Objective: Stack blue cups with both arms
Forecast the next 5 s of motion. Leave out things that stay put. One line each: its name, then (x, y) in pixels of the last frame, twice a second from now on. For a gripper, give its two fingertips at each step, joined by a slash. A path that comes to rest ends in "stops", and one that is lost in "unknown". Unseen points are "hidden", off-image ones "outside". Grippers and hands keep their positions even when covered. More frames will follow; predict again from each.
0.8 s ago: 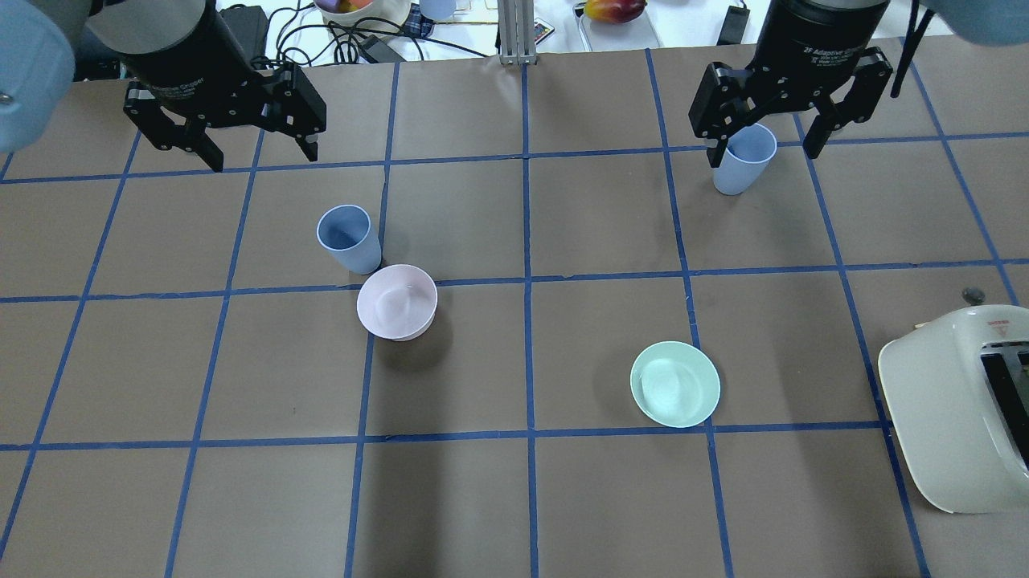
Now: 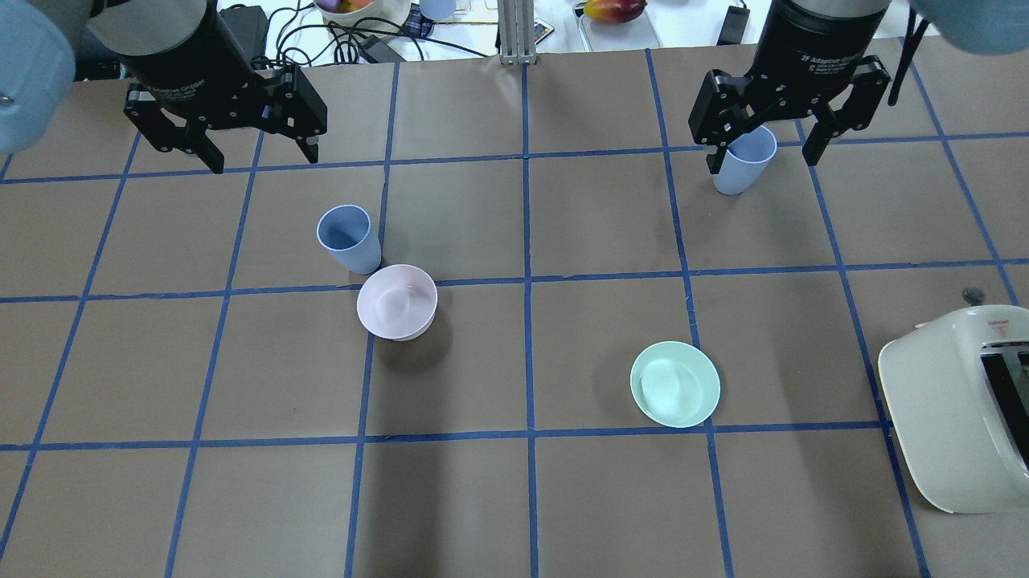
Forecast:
blue cup: (349, 238) (349, 238) (349, 238) (349, 238) (349, 238) (348, 239) (348, 216) (390, 221) (460, 251) (525, 279) (521, 290)
robot's left gripper: (226, 166)/(312, 157) (232, 172)/(317, 163) (255, 194)/(334, 191) (312, 185)/(374, 189) (336, 215)/(392, 218) (357, 231)/(381, 233) (366, 214)/(368, 214) (416, 169)/(419, 169) (515, 220)/(518, 220) (544, 268)/(547, 268) (542, 285)/(547, 284)
robot's right gripper: (714, 168)/(802, 161) (716, 168)/(806, 168) (715, 164)/(805, 165) (751, 106)/(831, 104) (771, 74)/(836, 65) (750, 122)/(808, 115) (743, 154)/(799, 149) (742, 165)/(796, 159) (743, 166)/(796, 161) (752, 169)/(784, 166) (768, 164)/(772, 164)

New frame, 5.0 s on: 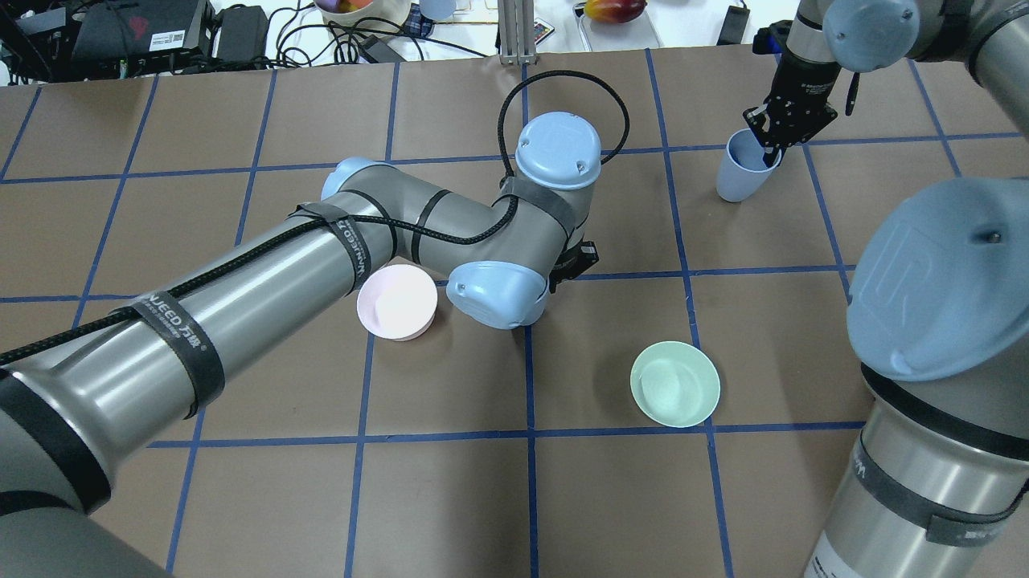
blue cup: (746, 165) (758, 154) (692, 162) (620, 177) (556, 211) (526, 240) (524, 255) (523, 256) (521, 266) (519, 275) (519, 276)
robot's left gripper: (542, 286)/(547, 285) (518, 263)/(566, 249) (402, 206)/(478, 194) (281, 226)/(364, 223) (273, 200)/(353, 202) (264, 197)/(345, 197) (264, 197)/(345, 197) (262, 199)/(343, 199) (266, 200)/(347, 199) stops
robot's right gripper: (769, 164)/(772, 163) (782, 152)/(786, 152) (767, 149)/(772, 149) (631, 182)/(636, 182) (570, 218)/(575, 218) (555, 247)/(560, 247) (554, 256)/(558, 256) (552, 257)/(557, 257) (544, 255)/(565, 255) (546, 211)/(615, 213) (632, 169)/(710, 172)

